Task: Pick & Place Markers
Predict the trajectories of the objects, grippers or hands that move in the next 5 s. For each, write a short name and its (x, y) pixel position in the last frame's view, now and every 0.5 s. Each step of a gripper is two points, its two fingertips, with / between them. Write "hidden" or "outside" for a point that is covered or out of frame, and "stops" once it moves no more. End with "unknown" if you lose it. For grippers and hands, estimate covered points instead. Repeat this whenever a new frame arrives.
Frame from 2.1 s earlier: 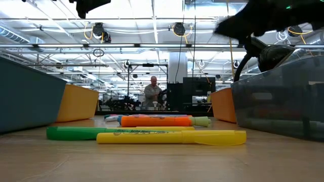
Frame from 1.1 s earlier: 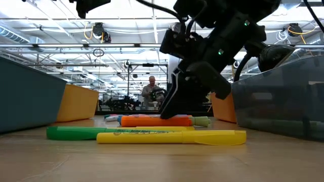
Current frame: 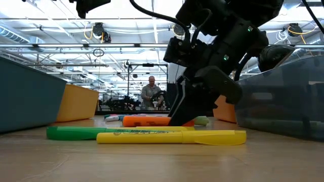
orange highlighter: (158, 121) (158, 121) (160, 106) (168, 70) (198, 53) (221, 59) (237, 82) hidden hidden hidden hidden
robot's right gripper: (164, 126)/(164, 122) (168, 127)/(167, 126) (166, 106)/(165, 106) (176, 71)/(175, 73) (204, 52)/(204, 54) (224, 60)/(226, 61) (243, 85)/(245, 85) (243, 85)/(245, 85) (239, 82)/(241, 82) (214, 55)/(215, 59) (190, 54)/(190, 58)

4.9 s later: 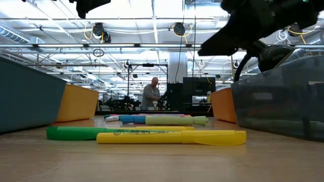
pale yellow-green highlighter: (177, 121) (177, 121) (177, 121) (177, 121) (177, 121) (177, 121) (177, 121) (179, 113) (184, 97) (192, 78) (215, 63)
robot's right gripper: (196, 45)/(195, 51) (173, 98)/(174, 95) (177, 123)/(176, 118) (183, 127)/(182, 123) (184, 126)/(183, 124) (184, 126)/(183, 125) (184, 126)/(183, 125) (185, 122)/(184, 121) (186, 96)/(185, 96) (196, 78)/(195, 79) (217, 61)/(218, 62)

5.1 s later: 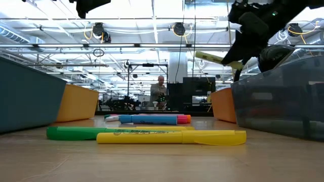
pale yellow-green highlighter: (219, 60) (238, 77) (243, 83) hidden hidden hidden hidden hidden hidden hidden hidden
robot's right gripper: (222, 60)/(223, 61) (242, 79)/(244, 79) (245, 84)/(247, 84) (245, 84)/(247, 84) (244, 83)/(246, 83) (240, 81)/(243, 81) (209, 46)/(209, 51) (179, 61)/(180, 64) (163, 107)/(164, 104) (164, 120)/(166, 116) (153, 110)/(156, 108)

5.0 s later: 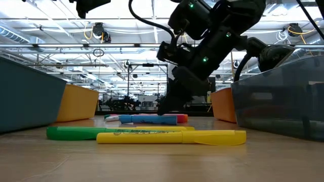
robot's right gripper: (153, 110)/(156, 108) (150, 129)/(153, 126) (163, 138)/(164, 133) (149, 129)/(152, 127) stops

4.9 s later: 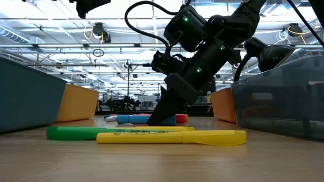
blue highlighter: (146, 120) (146, 120) (146, 120) (146, 120) (147, 115) (156, 92) (190, 73) (226, 67) (244, 80) (244, 86) hidden
robot's right gripper: (149, 128)/(151, 126) (149, 129)/(152, 126) (150, 128)/(151, 127) (150, 128)/(151, 127) (149, 127)/(150, 126) (153, 94)/(153, 94) (192, 71)/(192, 70) (224, 61)/(226, 61) (245, 81)/(247, 81) (242, 84)/(245, 84) (242, 84)/(245, 84)

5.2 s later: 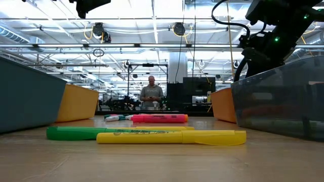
robot's right gripper: (242, 84)/(245, 84) (240, 83)/(244, 83) (215, 60)/(217, 62) (198, 58)/(199, 62) (156, 63)/(158, 66) (151, 119)/(153, 116) (157, 125)/(159, 122) stops

